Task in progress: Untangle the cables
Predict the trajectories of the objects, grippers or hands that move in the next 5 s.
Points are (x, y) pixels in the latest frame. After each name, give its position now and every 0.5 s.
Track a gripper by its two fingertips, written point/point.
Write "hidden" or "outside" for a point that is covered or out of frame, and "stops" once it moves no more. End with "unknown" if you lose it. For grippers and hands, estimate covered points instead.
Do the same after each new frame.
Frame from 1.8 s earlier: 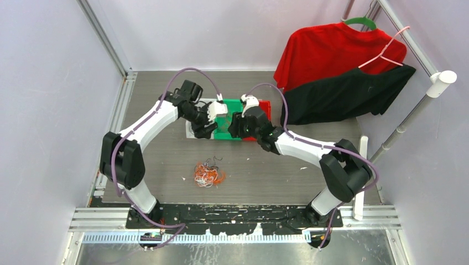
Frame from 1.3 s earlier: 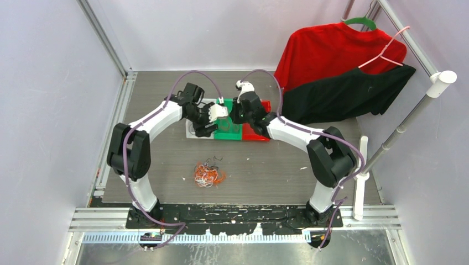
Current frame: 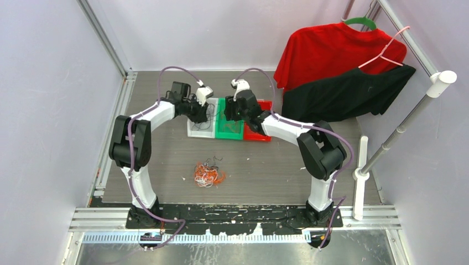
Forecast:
robot's left gripper: (205, 118)/(207, 120) (204, 117)/(208, 123) (210, 109)/(212, 115) (214, 112)/(217, 118) (218, 111)/(221, 117) (219, 111)/(220, 112) (212, 108)/(212, 108) (209, 109)/(212, 113) (216, 109)/(219, 113) stops
robot's right gripper: (225, 112)/(234, 110) (222, 110)/(230, 109) (228, 110)/(234, 110) (230, 109)/(236, 109) (232, 113)/(237, 113) (234, 111)/(239, 111) (237, 112)/(242, 112) stops

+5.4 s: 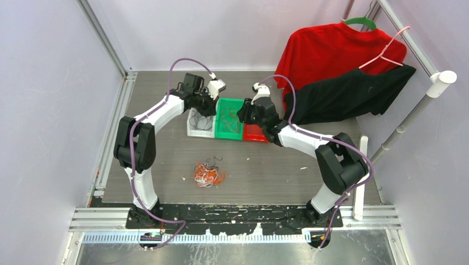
long orange cable: (208, 176) (208, 176) (208, 176) (208, 176) (208, 176) (208, 176) (208, 176) (208, 175) (207, 169) (208, 159) (213, 155)
white cable: (207, 176) (207, 176) (207, 176) (207, 176) (207, 176) (207, 176) (207, 176) (207, 176) (207, 176) (213, 174) (225, 172)
thin black cable: (213, 163) (213, 163) (213, 163) (213, 163) (213, 163) (213, 163) (213, 163) (212, 163) (210, 161) (216, 159) (232, 157)
crumpled orange cable: (211, 177) (211, 177) (211, 177) (211, 177) (211, 177) (211, 177) (211, 177) (209, 177) (205, 173) (206, 168) (219, 163)
robot's left gripper: (215, 113)/(216, 114) (208, 111)/(208, 111) (207, 111)/(209, 113) (204, 102)/(214, 113) (185, 95)/(199, 107) (163, 112)/(179, 121) (166, 130)/(179, 141) (165, 128)/(179, 139) (171, 127)/(183, 142) (186, 126)/(192, 143) (192, 126)/(196, 138)
robot's right gripper: (238, 113)/(244, 112) (239, 113)/(245, 113) (240, 114)/(245, 113) (240, 114)/(245, 114) (232, 112)/(236, 112) (222, 122)/(231, 119) (216, 165)/(226, 159) (221, 173)/(225, 171) (217, 155)/(217, 155) (204, 133)/(204, 133) (196, 134)/(196, 133)

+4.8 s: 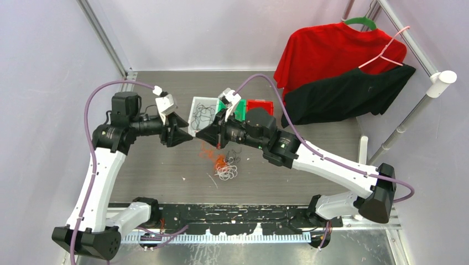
long orange cable: (213, 155) (211, 154) (209, 151) (207, 147) (206, 145) (206, 144) (206, 141) (205, 135) stops
white cable: (226, 172) (225, 172) (224, 171) (225, 172) (225, 172) (225, 172) (224, 173) (220, 176) stops
thin black cable: (232, 157) (231, 157) (230, 157) (230, 157) (231, 157) (231, 157) (230, 159) (224, 164) stops
crumpled orange cable: (219, 163) (218, 163) (217, 163) (218, 164) (218, 164) (218, 164) (218, 166) (213, 170) stops
robot's left gripper: (189, 125)/(193, 136) (199, 129)/(202, 141) (203, 128)/(203, 129) (201, 122)/(201, 122) (200, 119)/(200, 119) (201, 120)/(201, 121) (202, 112)/(202, 112) (195, 96)/(195, 96) (196, 100)/(196, 101) (196, 102)/(196, 102) (192, 104)/(192, 105)
robot's right gripper: (197, 133)/(197, 133) (191, 132)/(191, 132) (188, 135)/(192, 131) (209, 125)/(217, 119) (200, 135)/(208, 129) (197, 135)/(205, 129) (191, 139)/(199, 134) (204, 154)/(212, 150) (213, 148)/(223, 142) (204, 159)/(211, 150) (217, 157)/(217, 156)

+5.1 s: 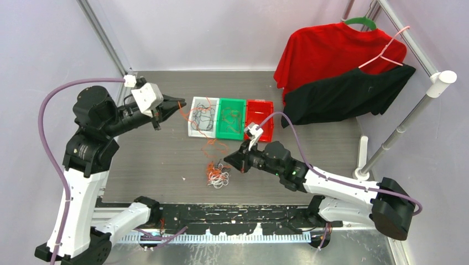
long orange cable: (204, 135) (191, 119) (191, 117) (191, 108) (191, 112) (195, 128) (200, 155) (204, 160) (207, 160) (205, 155) (200, 147)
white cable: (218, 178) (218, 178) (218, 178) (218, 178) (218, 178) (218, 177) (209, 163) (215, 172) (217, 167) (209, 167) (212, 168)
thin black cable: (222, 165) (222, 163) (222, 163) (220, 166) (220, 166) (219, 165) (214, 159) (229, 170) (229, 172) stops
robot's left gripper: (186, 101)/(186, 101) (168, 79)/(168, 79) (169, 72)/(170, 72) (171, 58)/(172, 59) (171, 66)/(172, 67) (176, 93)/(177, 94) (196, 136)/(198, 140) (204, 144)/(206, 149) (203, 146)/(206, 150) (204, 144)/(205, 145) (200, 129)/(200, 129)
robot's right gripper: (225, 158)/(225, 158) (240, 162)/(240, 162) (238, 160)/(246, 156) (209, 149)/(221, 138) (202, 158)/(207, 152) (204, 150)/(204, 150) (205, 144)/(205, 144) (205, 141)/(205, 141) (208, 141)/(208, 141) (205, 144)/(205, 144) (202, 150)/(210, 144)

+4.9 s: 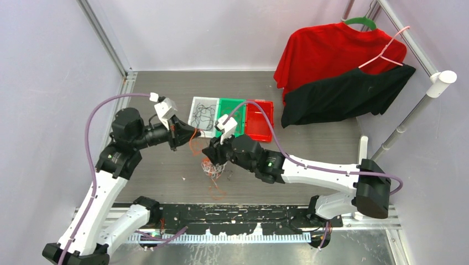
long orange cable: (200, 147) (198, 143) (196, 133) (196, 114) (207, 109) (224, 110) (229, 115) (230, 119) stops
white cable: (213, 168) (211, 165) (210, 164) (203, 175) (200, 179) stops
thin black cable: (226, 173) (223, 173) (219, 169) (209, 187) (204, 195) stops
robot's left gripper: (200, 131)/(201, 132) (201, 131)/(201, 131) (198, 120)/(198, 121) (190, 91)/(191, 92) (205, 96)/(205, 97) (228, 98)/(228, 98) (233, 101)/(234, 102) (225, 102)/(231, 110) (218, 97)/(225, 110) (193, 86)/(205, 100) (182, 128)/(189, 140)
robot's right gripper: (203, 150)/(209, 145) (196, 141)/(206, 134) (199, 151)/(206, 145) (210, 165)/(217, 159) (226, 140)/(236, 137) (261, 128)/(271, 128) (263, 127)/(273, 127) (262, 128)/(271, 128) (243, 124)/(252, 123) (228, 123)/(231, 123) (226, 118)/(227, 119)

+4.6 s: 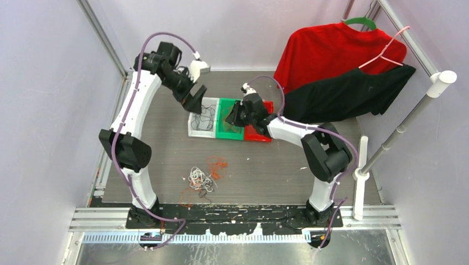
white cable: (200, 179) (200, 179) (200, 179) (202, 176) (212, 160) stops
thin black cable: (204, 195) (204, 195) (204, 195) (206, 192) (214, 176) stops
crumpled orange cable: (211, 175) (211, 175) (211, 175) (210, 176) (215, 168) (213, 167) (210, 167) (208, 168) stops
robot's left gripper: (192, 99)/(202, 112) (178, 125)/(186, 136) (174, 120)/(183, 132) (166, 110)/(179, 121) (165, 109)/(178, 121) (166, 110)/(178, 123) (160, 109)/(174, 120) stops
robot's right gripper: (227, 120)/(229, 120) (226, 118)/(227, 118) (220, 116)/(230, 113) (200, 177)/(208, 165) (211, 157)/(214, 156) (211, 151)/(222, 145) (190, 163)/(198, 154) (191, 169)/(197, 161) (194, 168)/(200, 161) (197, 162)/(197, 162) (190, 161)/(201, 155)

